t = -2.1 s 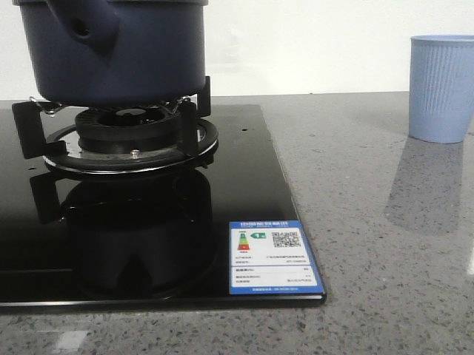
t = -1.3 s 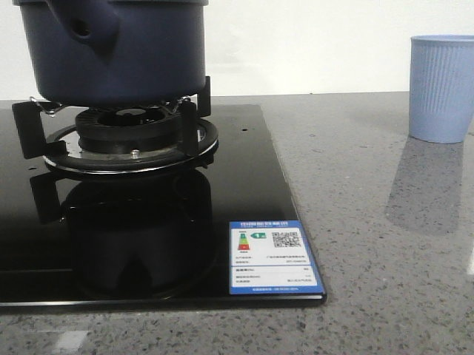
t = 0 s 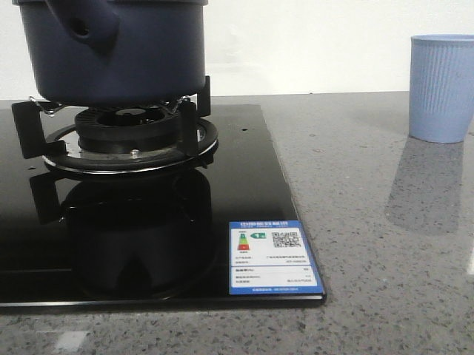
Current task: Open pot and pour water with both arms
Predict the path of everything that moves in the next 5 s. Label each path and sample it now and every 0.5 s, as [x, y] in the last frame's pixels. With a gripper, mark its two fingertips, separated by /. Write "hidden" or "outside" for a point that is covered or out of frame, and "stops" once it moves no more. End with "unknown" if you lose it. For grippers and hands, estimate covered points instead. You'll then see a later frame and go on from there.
right gripper: outside outside outside outside outside outside outside outside [430, 92]/[473, 78] [422, 96]/[472, 82] [412, 101]/[462, 87]

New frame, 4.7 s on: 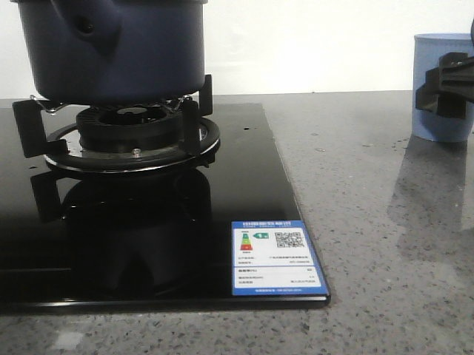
light blue ribbed cup: [446, 87] [446, 87] [436, 70] [414, 52] [347, 32] [281, 12] [238, 0] hidden hidden hidden hidden
right gripper: [417, 99]/[471, 84] [409, 102]/[456, 89] [402, 86]/[448, 75] [396, 73]/[441, 64] outside outside outside outside outside outside outside

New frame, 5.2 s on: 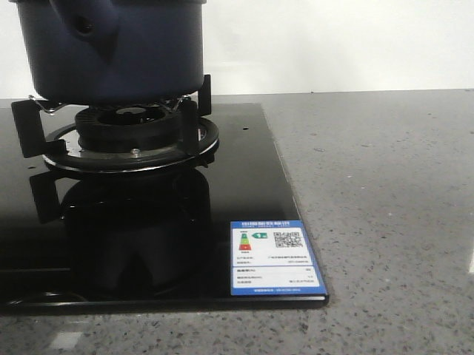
light blue ribbed cup: hidden hidden hidden [473, 26] [458, 44] [432, 75] [428, 83] stops
right gripper: outside outside outside [471, 22]/[473, 18] [447, 46]/[460, 39] [407, 85]/[436, 74] [396, 93]/[432, 80] [404, 85]/[442, 72] [438, 73]/[468, 62] outside outside

